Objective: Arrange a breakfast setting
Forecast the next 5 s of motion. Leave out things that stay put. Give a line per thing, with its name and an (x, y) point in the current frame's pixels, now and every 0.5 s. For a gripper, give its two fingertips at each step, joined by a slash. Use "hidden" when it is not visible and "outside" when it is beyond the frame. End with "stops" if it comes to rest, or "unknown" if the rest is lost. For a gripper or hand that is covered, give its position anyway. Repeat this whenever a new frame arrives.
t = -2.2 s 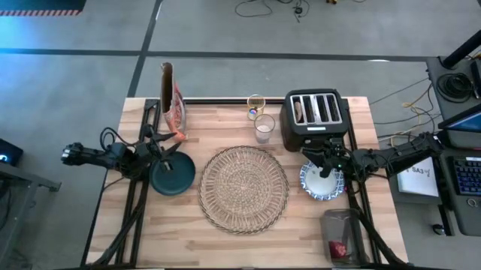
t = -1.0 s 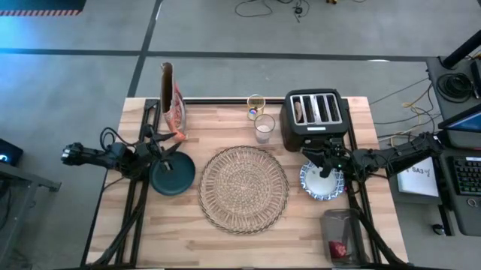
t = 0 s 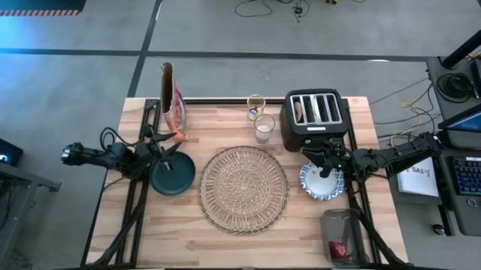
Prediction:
robot's left gripper: (178, 134)/(181, 142) (178, 134)/(181, 142) (178, 134)/(181, 142) (178, 134)/(181, 142) (178, 134)/(181, 142) (177, 134)/(181, 142) (175, 130)/(179, 138) (176, 124)/(181, 130) (181, 124)/(186, 129) (185, 138)/(191, 143) (188, 145)/(196, 152)

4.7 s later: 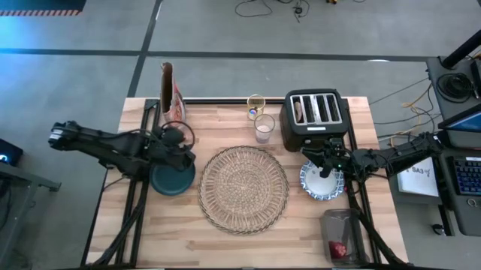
dark green plate: (172, 173) (172, 173) (172, 173) (172, 173) (172, 173) (172, 171) (189, 173) (209, 179) (225, 184) stops
robot's left gripper: (186, 139)/(193, 144) (188, 153)/(196, 161) (182, 184)/(188, 192) (183, 187)/(189, 196) (182, 182)/(187, 191) (183, 185)/(184, 187) (193, 190)/(193, 190) (223, 198)/(223, 198) (223, 204)/(223, 204) stops

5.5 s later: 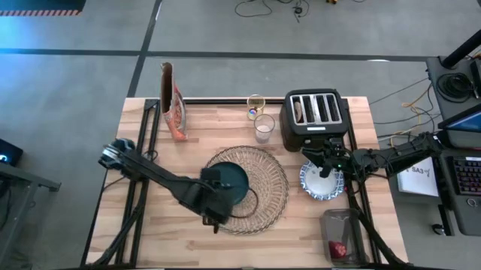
blue and white patterned bowl: (322, 179) (322, 179) (322, 179) (322, 179) (322, 179) (322, 179) (322, 180) (322, 180) (322, 182) (301, 180) (282, 177)
robot's left gripper: (220, 190)/(220, 197) (221, 194)/(220, 201) (216, 187)/(215, 194) (214, 178)/(213, 184) (208, 173)/(207, 180) (203, 171)/(203, 177) (202, 175)/(201, 182) (202, 176)/(201, 182) stops
robot's right gripper: (301, 154)/(302, 152) (301, 154)/(302, 152) (302, 153)/(302, 151) (302, 150)/(303, 148) (303, 159)/(305, 159) (300, 173)/(303, 173) (296, 185)/(304, 184) (298, 187)/(305, 185) (301, 189)/(302, 188) (291, 193)/(291, 193) (280, 190)/(280, 190)

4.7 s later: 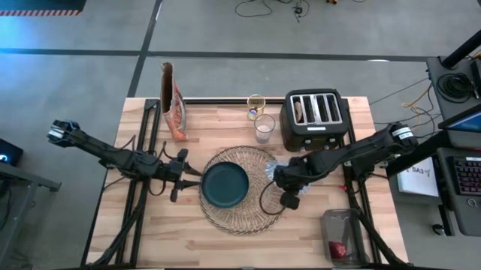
blue and white patterned bowl: (288, 177) (277, 177) (271, 178) (273, 178) (274, 175) (273, 179) stops
robot's right gripper: (282, 191)/(282, 191) (281, 191)/(281, 191) (274, 193)/(274, 193) (275, 195)/(275, 194) (274, 193)/(274, 191) (275, 194)/(275, 194) (275, 199)/(275, 193) (268, 192)/(268, 186) (272, 175)/(273, 170) (269, 155)/(269, 149) (266, 135)/(267, 131)

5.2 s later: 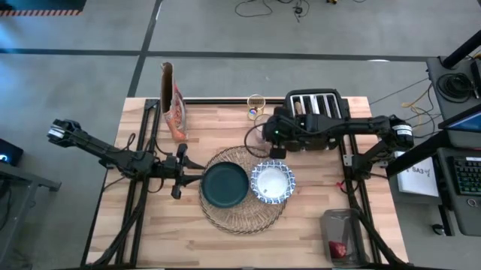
blue and white patterned bowl: (273, 182) (273, 182) (273, 182) (273, 182) (273, 182) (273, 182) (273, 182) (273, 185) (274, 195) (276, 202) (276, 202)
robot's right gripper: (266, 136)/(267, 131) (263, 136)/(263, 132) (262, 136)/(262, 130) (261, 136)/(262, 132) (262, 134)/(262, 134) (257, 139)/(257, 139) (254, 156)/(254, 156) (262, 162)/(262, 162) (263, 169)/(263, 169) (262, 171)/(262, 167) (260, 170)/(260, 166)

